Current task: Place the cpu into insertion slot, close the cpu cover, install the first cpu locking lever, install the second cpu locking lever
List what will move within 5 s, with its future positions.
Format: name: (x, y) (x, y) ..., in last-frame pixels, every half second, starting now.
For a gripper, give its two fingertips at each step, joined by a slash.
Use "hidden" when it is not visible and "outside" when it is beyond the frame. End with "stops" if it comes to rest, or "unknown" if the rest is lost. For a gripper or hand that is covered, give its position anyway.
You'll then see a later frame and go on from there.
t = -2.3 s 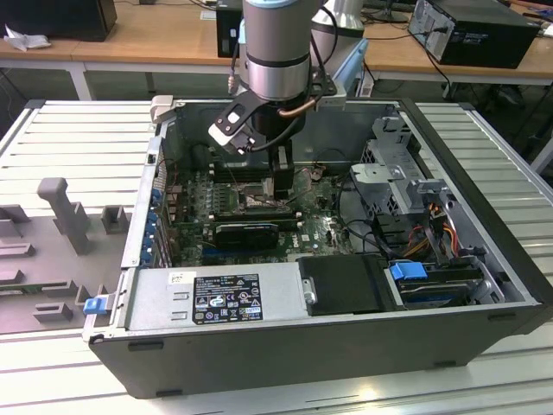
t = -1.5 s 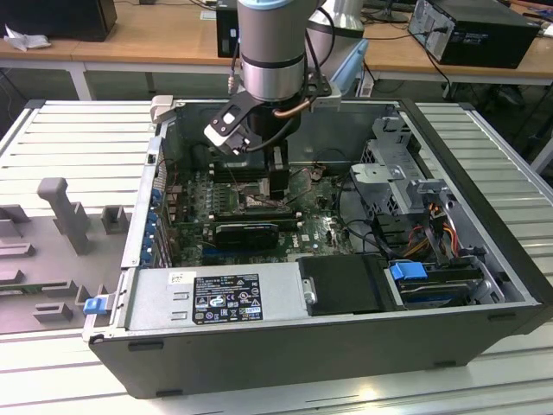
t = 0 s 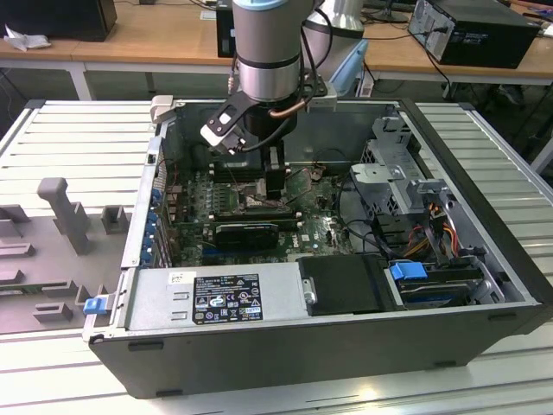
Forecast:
gripper: (273, 199)/(271, 181) (266, 200)/(264, 182) (263, 201)/(261, 184) (262, 204)/(260, 187) (262, 207)/(260, 190) (262, 207)/(260, 187) (262, 203)/(260, 189) (261, 197)/(261, 195) (261, 195)/(261, 194) stops

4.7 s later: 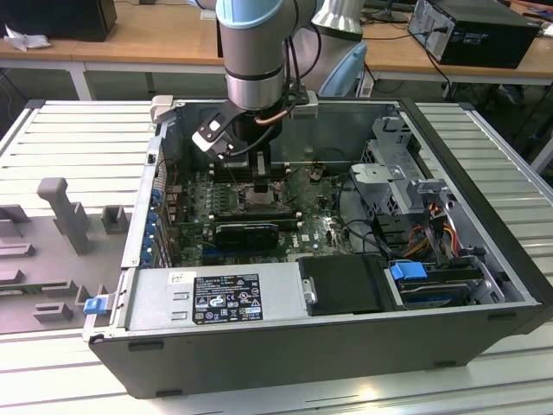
gripper: (261, 192)/(261, 192) (261, 191)/(261, 191) (261, 189)/(261, 189) (262, 188)/(262, 187) (264, 188)/(264, 188) (267, 188)/(267, 188) (270, 186)/(270, 186) (272, 185)/(272, 184) (277, 184)/(277, 184) (278, 182)/(278, 181) (289, 181)/(289, 181)

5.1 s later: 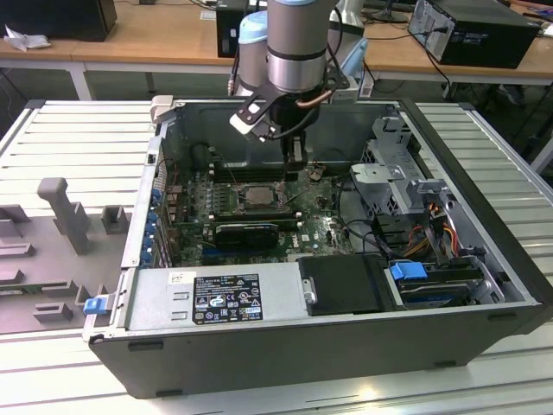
gripper: (290, 181)/(290, 181) (294, 178)/(294, 178) (301, 177)/(301, 177) (307, 175)/(307, 175) (316, 175)/(316, 175) (322, 175)/(322, 175) (327, 177)/(327, 177) (322, 180)/(322, 180) (314, 181)/(313, 180) (310, 181)/(310, 180) (306, 181)/(306, 181)

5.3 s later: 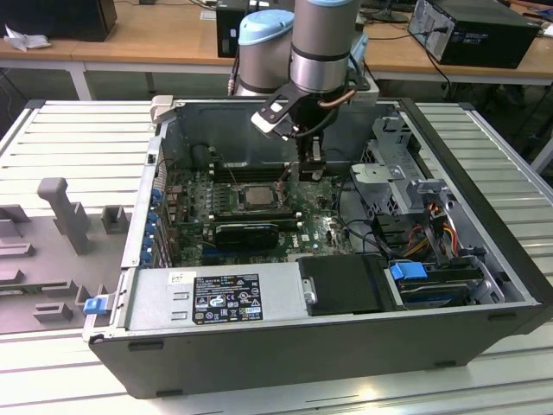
gripper: (305, 181)/(305, 181) (301, 181)/(301, 181) (298, 181)/(298, 181) (295, 181)/(295, 181) (294, 181)/(293, 181) (293, 181)/(292, 181) stops

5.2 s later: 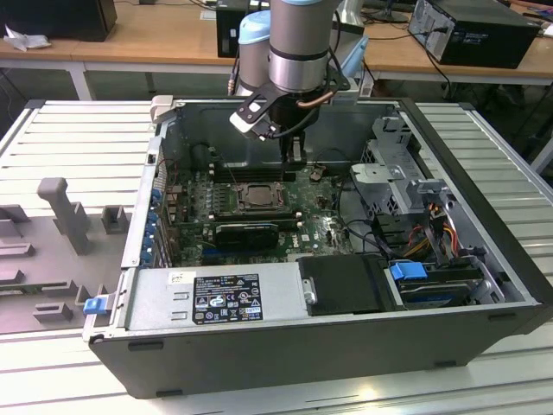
gripper: (288, 181)/(288, 181) (287, 181)/(287, 181) (287, 181)/(287, 181) (287, 181)/(286, 181) (286, 181)/(286, 181) (286, 181)/(286, 181) (283, 182)/(283, 182) (280, 186)/(280, 186) (276, 187)/(276, 187) (273, 189)/(273, 189) (266, 191)/(266, 191)

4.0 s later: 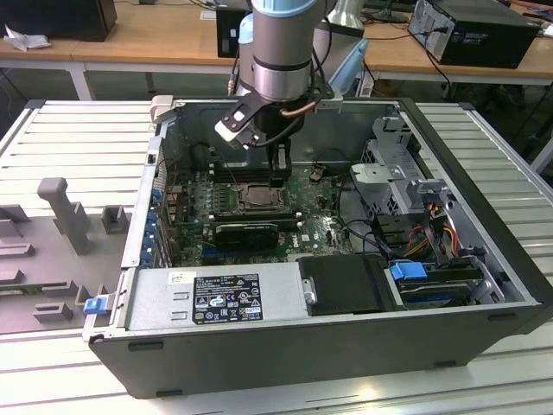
gripper: (276, 187)/(276, 187) (273, 189)/(273, 189) (266, 191)/(266, 191) (263, 192)/(263, 191) (261, 192)/(261, 191) (261, 192)/(261, 191) (261, 190)/(261, 190) stops

